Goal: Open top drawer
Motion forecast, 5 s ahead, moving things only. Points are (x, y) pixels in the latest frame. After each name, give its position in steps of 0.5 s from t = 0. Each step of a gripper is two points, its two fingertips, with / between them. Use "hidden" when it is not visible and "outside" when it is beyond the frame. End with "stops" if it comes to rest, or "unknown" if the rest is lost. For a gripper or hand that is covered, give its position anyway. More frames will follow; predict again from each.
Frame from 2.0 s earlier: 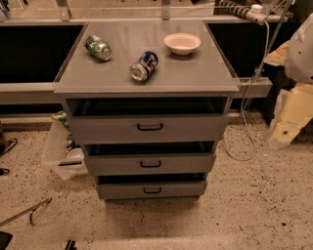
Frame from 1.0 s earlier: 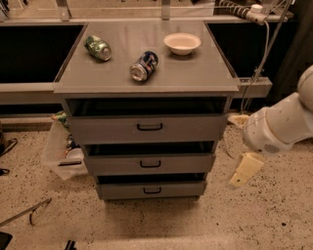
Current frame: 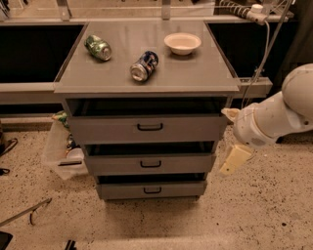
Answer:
robot gripper: (222, 111)/(221, 175) (211, 111)/(211, 172) (200, 110)/(201, 169) (190, 109)/(192, 165) (179, 105)/(183, 157) (171, 108)/(178, 157) (169, 110)/(176, 158) (169, 112)/(176, 161) (169, 116)/(177, 165) (169, 116)/(177, 165) (172, 120)/(180, 171)

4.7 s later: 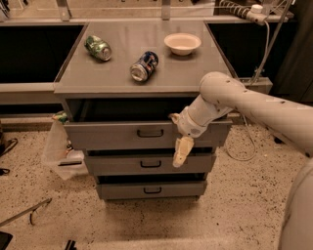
gray top drawer: (149, 123) (149, 125) (149, 128) (149, 129) (149, 129) (149, 129) (149, 129) (148, 131) (149, 135) (149, 136) (149, 138)
robot gripper: (169, 116)/(177, 166) (174, 122)/(182, 174) (178, 131)/(188, 185) (181, 134)/(190, 187) (181, 122)/(187, 174) (180, 119)/(185, 168) (178, 124)/(184, 169) (177, 127)/(185, 172) (177, 135)/(187, 181) (177, 136)/(187, 183) (179, 140)/(191, 190)

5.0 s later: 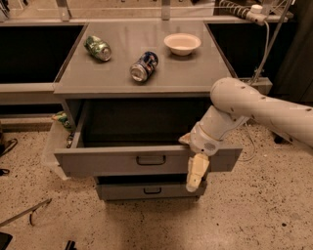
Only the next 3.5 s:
gray top drawer: (149, 138) (149, 141) (149, 145) (149, 150) (149, 159) (149, 164) (149, 166) (149, 170)
robot gripper: (179, 140)/(191, 190) (182, 147)/(195, 199) (186, 154)/(199, 209) (189, 163)/(205, 221) (194, 175)/(213, 238) (196, 186)/(218, 248) (193, 190)/(217, 248) (197, 197)/(227, 248)

